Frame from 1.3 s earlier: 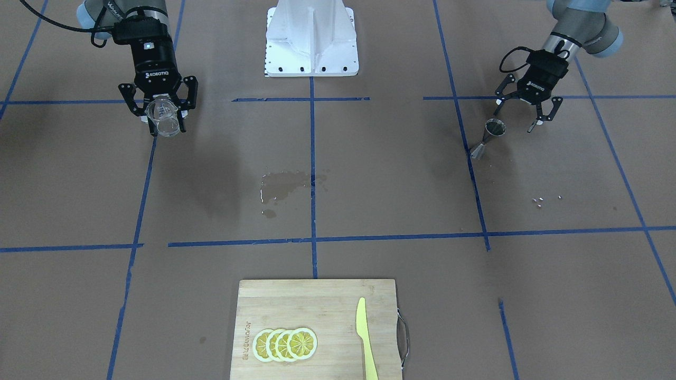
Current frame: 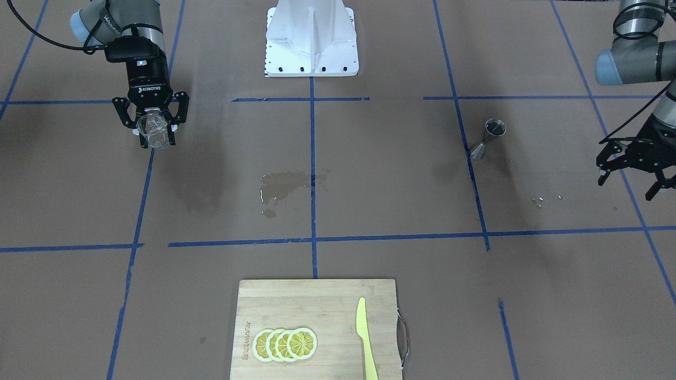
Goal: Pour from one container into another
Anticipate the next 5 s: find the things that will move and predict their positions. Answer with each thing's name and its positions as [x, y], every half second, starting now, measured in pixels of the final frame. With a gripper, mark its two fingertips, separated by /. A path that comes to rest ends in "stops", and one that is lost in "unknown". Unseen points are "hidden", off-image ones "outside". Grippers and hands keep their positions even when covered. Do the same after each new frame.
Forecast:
small clear glass cup: [154, 131] [152, 141] [149, 151] [146, 160] [140, 162] [133, 164] stops
robot's left gripper: [645, 199]/[601, 185] outside/[636, 184] outside/[642, 167] outside/[641, 159] outside/[641, 157] stops
robot's right gripper: [173, 141]/[148, 144] [169, 154]/[146, 157] [168, 164]/[145, 166] [163, 172]/[142, 174] [155, 175]/[134, 179] [150, 177]/[130, 181] [144, 179]/[123, 181] [142, 177]/[121, 180] [146, 175]/[125, 178] [148, 174]/[128, 177] [151, 172]/[126, 176]

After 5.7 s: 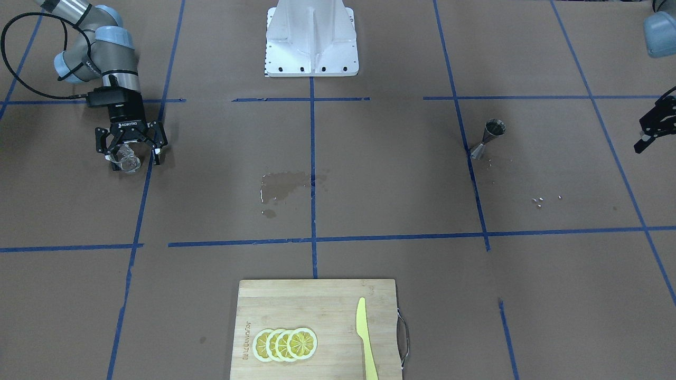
robot's left gripper: outside/[638, 152] outside/[638, 152] outside/[638, 153] outside/[638, 155] outside/[638, 161] outside/[645, 165] outside/[646, 164] outside/[639, 150] outside/[668, 146] outside/[662, 140] outside/[663, 143]
robot's right gripper: [158, 166]/[120, 172] [155, 156]/[119, 164] [147, 139]/[115, 152] [136, 124]/[105, 140] [120, 115]/[89, 132] [66, 137]/[32, 154] outside outside outside outside outside

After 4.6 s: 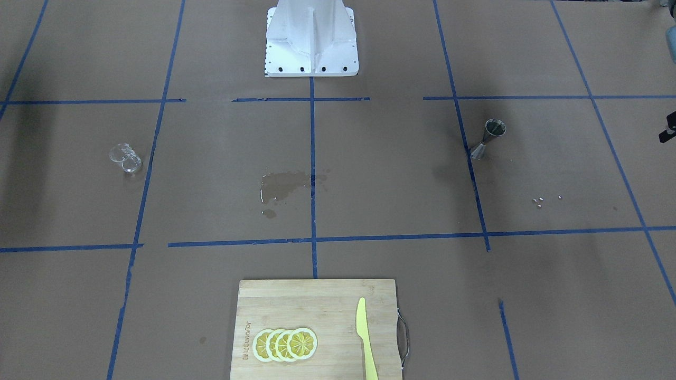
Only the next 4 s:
robot's left gripper: outside/[662, 140] outside/[664, 143] outside/[670, 132] outside/[673, 131] outside/[675, 129] outside outside stops

